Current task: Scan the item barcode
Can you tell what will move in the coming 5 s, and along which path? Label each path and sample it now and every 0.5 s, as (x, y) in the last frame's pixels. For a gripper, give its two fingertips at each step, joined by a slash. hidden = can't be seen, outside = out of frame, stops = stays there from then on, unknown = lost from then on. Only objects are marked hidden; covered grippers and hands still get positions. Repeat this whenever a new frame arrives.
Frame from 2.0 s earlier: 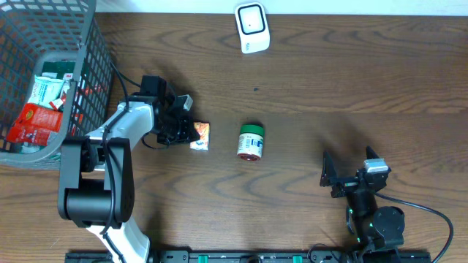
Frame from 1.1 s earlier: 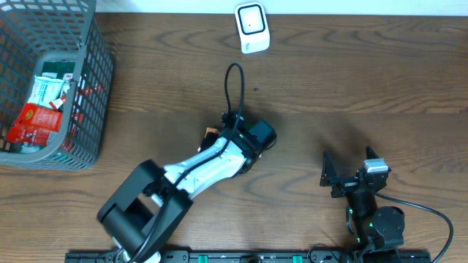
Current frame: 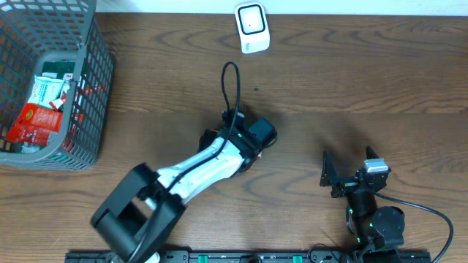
small orange box: (211, 143) (213, 145) (212, 145) (211, 145) (212, 145) (212, 145) (212, 145) (218, 144) stops
robot's left gripper: (202, 138)/(220, 145) (192, 123)/(223, 126) (198, 140)/(226, 144) (204, 143)/(223, 146) (209, 145)/(217, 146) (203, 144)/(223, 147) (207, 149)/(225, 152) (214, 145)/(226, 147) (215, 145)/(227, 145) (214, 147)/(228, 146) (211, 148)/(230, 146)

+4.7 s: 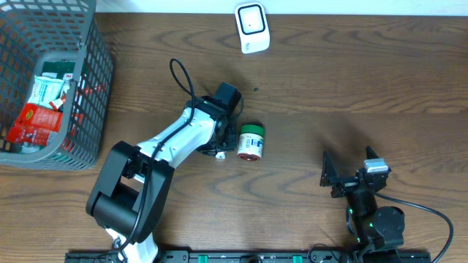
robot's left gripper: (215, 147)/(227, 146) (212, 139)/(233, 137) (168, 66)/(196, 62) (23, 76)/(48, 53) (11, 125)/(24, 97) (25, 128)/(37, 103) (29, 136)/(41, 113) (28, 143)/(40, 120) (33, 144)/(45, 121) (38, 146)/(50, 124) (43, 143)/(51, 126)

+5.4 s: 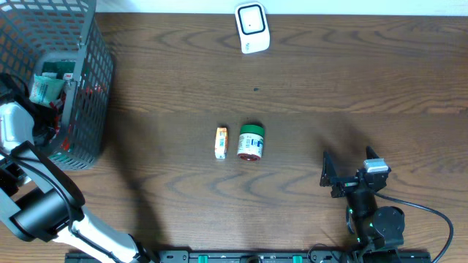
red snack bag: (39, 128) (40, 129) (39, 131) (40, 132) (40, 133) (38, 136) (52, 118) (77, 84) (173, 105) (187, 125) (189, 129)
robot's left gripper: (47, 134)/(48, 132) (32, 124)/(33, 123) outside (21, 141)/(37, 111) (37, 155)/(53, 126) (48, 147)/(53, 138) (2, 112)/(7, 100) (77, 95)/(85, 86) (175, 111)/(185, 107) (177, 131)/(195, 127) (177, 115)/(179, 115)

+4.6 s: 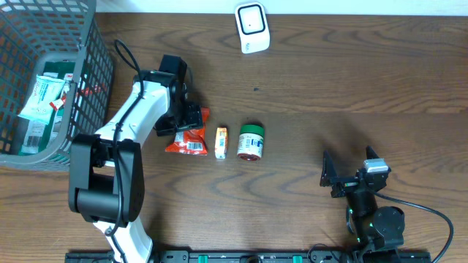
robot's left gripper: (174, 132)/(198, 127) (177, 121)/(178, 120) (182, 149)/(183, 149) (181, 152)/(182, 152) (180, 117)/(182, 117) (193, 124)/(194, 123) (181, 90)/(185, 89) (29, 37)/(52, 20) (32, 83)/(50, 64) (56, 97)/(64, 76) (68, 101)/(71, 80)

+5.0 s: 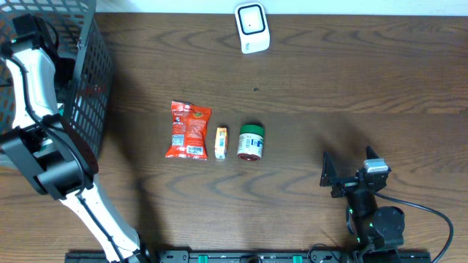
thin red stick sachet: (75, 96) (75, 96) (72, 98) (58, 78) (115, 77) (214, 88) (282, 116) (295, 130) (292, 132) (288, 134) (285, 134)
robot's left gripper: (68, 101)/(71, 80) (77, 102)/(77, 97) (63, 101)/(63, 100) (2, 66)/(2, 64) (111, 60)/(112, 59) (212, 75)/(213, 74) (289, 104)/(291, 104) (298, 120)/(300, 120) (288, 127)/(302, 129) (294, 125)/(295, 126) (286, 124)/(288, 124)
robot's right gripper: (326, 152)/(364, 148) (326, 152)/(364, 148) (326, 152)/(364, 148) (326, 152)/(364, 148) (326, 152)/(365, 148) (326, 151)/(364, 147) (349, 145)/(396, 141) (341, 135)/(387, 129) stops

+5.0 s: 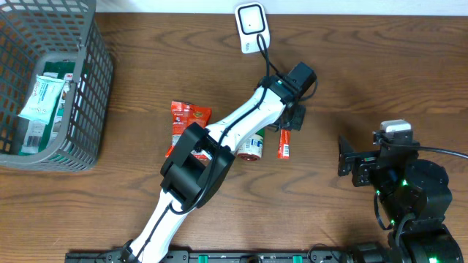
thin red stick sachet: (285, 134) (282, 134) (283, 134) (282, 133) (281, 132) (280, 132) (276, 131) stops
robot's left gripper: (286, 124)/(288, 124) (281, 130)/(283, 130) (288, 125)/(289, 125) (290, 134)/(291, 134) (284, 133)/(285, 133) (283, 133)/(284, 133) (279, 132)/(280, 132) (277, 108)/(299, 115) (166, 44)/(196, 38) (1, 61)/(24, 38) (12, 75)/(43, 65)
robot's right gripper: (340, 135)/(385, 130) (340, 136)/(385, 130) (340, 136)/(385, 130) (340, 136)/(385, 130) (340, 136)/(385, 130) (340, 136)/(385, 130) (340, 136)/(385, 130) (339, 138)/(384, 132) (340, 137)/(384, 133) (339, 141)/(382, 138) (339, 140)/(382, 139)

